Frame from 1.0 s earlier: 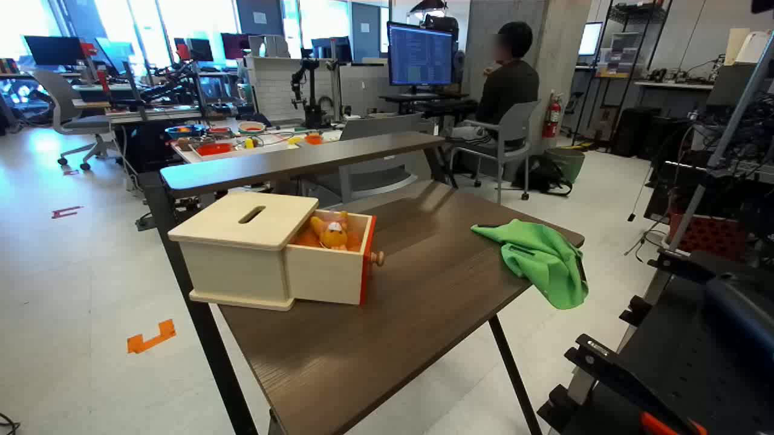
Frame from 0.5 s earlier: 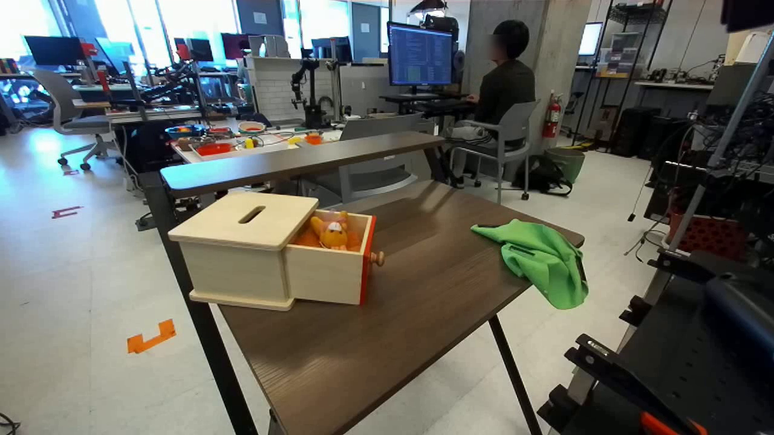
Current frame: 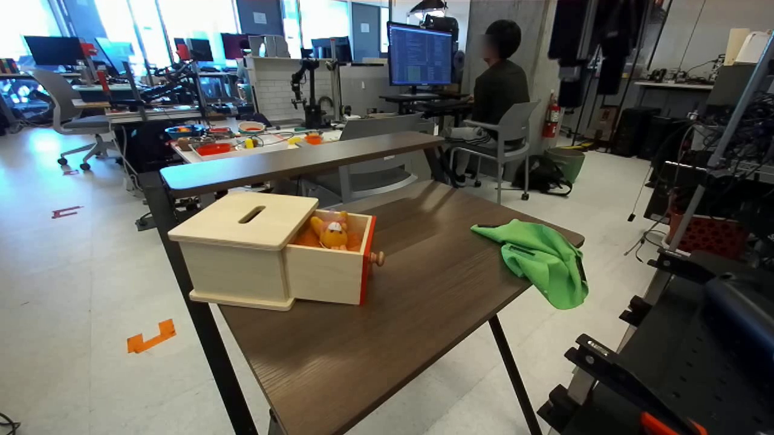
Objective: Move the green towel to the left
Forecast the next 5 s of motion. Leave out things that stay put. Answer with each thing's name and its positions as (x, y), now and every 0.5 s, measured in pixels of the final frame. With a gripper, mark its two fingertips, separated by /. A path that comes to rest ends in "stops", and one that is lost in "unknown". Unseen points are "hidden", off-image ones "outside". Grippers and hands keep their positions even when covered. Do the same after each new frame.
green towel: (541, 259) (541, 259) (541, 259) (541, 259) (541, 259) (542, 259) (547, 258) (551, 253) (548, 242) (518, 234) (489, 226)
gripper: (607, 94)/(572, 106) (581, 142)/(540, 154) (604, 171)/(563, 183) (622, 204)/(579, 216) (614, 215)/(571, 227) (587, 228)/(544, 238) (575, 240)/(547, 243) (572, 242)/(566, 243) (561, 218)/(557, 218) (523, 148)/(518, 148) (488, 179)/(484, 179)

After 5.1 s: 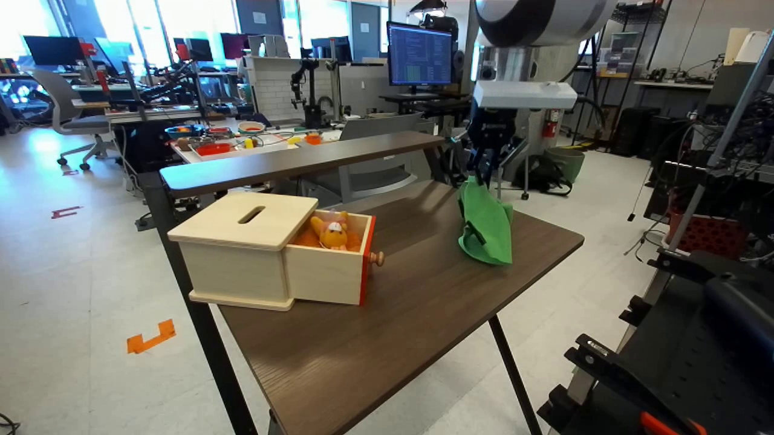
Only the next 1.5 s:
green towel: (485, 225) (479, 243) stops
gripper: (485, 187)/(481, 187) (464, 228)/(459, 229) (473, 242)/(459, 244) (490, 175)/(451, 175)

